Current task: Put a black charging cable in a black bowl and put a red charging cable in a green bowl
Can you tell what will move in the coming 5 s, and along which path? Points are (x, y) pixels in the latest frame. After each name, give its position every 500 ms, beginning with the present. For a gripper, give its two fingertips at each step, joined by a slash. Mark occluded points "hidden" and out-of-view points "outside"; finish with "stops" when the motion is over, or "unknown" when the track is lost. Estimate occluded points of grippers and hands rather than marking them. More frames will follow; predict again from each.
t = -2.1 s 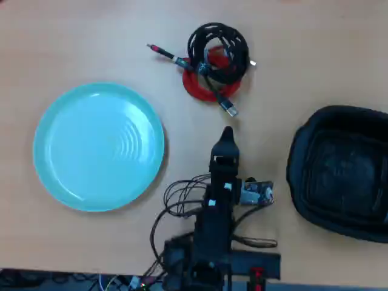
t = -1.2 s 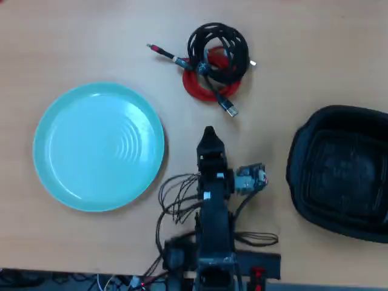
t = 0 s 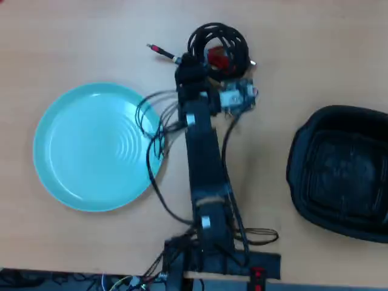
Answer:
black charging cable: (217, 57) (217, 57) (217, 57) (217, 57) (217, 57) (216, 57) (215, 57) (213, 59) (211, 63) stops
red charging cable: (210, 73) (210, 73) (210, 73) (210, 73) (210, 73) (209, 73) (207, 72) (204, 73) (201, 76) (199, 79) (198, 81)
robot gripper: (187, 54)/(189, 65) (200, 35)/(201, 57) (207, 22)/(208, 53) (203, 19)/(205, 56) (200, 16)/(203, 59) (199, 12)/(202, 61) (198, 8)/(202, 64) (199, 19)/(202, 66) (200, 52)/(202, 68) (202, 59)/(203, 69) (204, 60)/(205, 69)

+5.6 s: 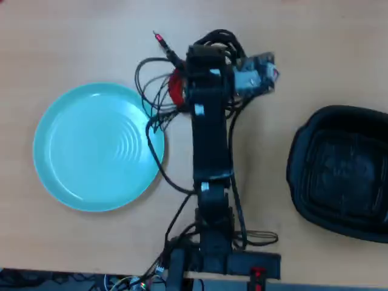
black charging cable: (215, 64) (258, 91) (309, 121) (361, 149) (367, 163) (360, 171) (358, 174) stops
red charging cable: (197, 83) (197, 83) (197, 83) (197, 83) (197, 83) (197, 83) (197, 83) (197, 83) (197, 83) (197, 83) (188, 81)
robot gripper: (207, 61)/(207, 70) (254, 83)/(251, 90) (302, 114)/(297, 120) (354, 146)/(348, 150) (365, 160)/(357, 163) (374, 158)/(351, 167) (300, 115)/(286, 134) (216, 74)/(215, 102) (185, 77)/(190, 106) (183, 79)/(190, 106) (181, 88)/(185, 104)

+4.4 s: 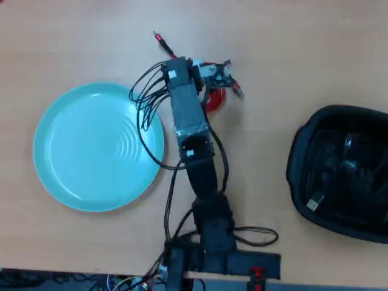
red charging cable: (197, 83) (192, 82) (178, 74) (182, 65) (142, 94) (102, 123) (90, 136) (96, 139) stops
robot gripper: (184, 78)/(190, 106) (182, 86)/(186, 105) (182, 92)/(183, 99) (187, 91)/(189, 97) (151, 116)/(156, 122) (115, 142)/(122, 147) (110, 131)/(120, 142) (125, 96)/(139, 117) (205, 102)/(207, 119) (227, 133)/(227, 139) (229, 130)/(228, 133)

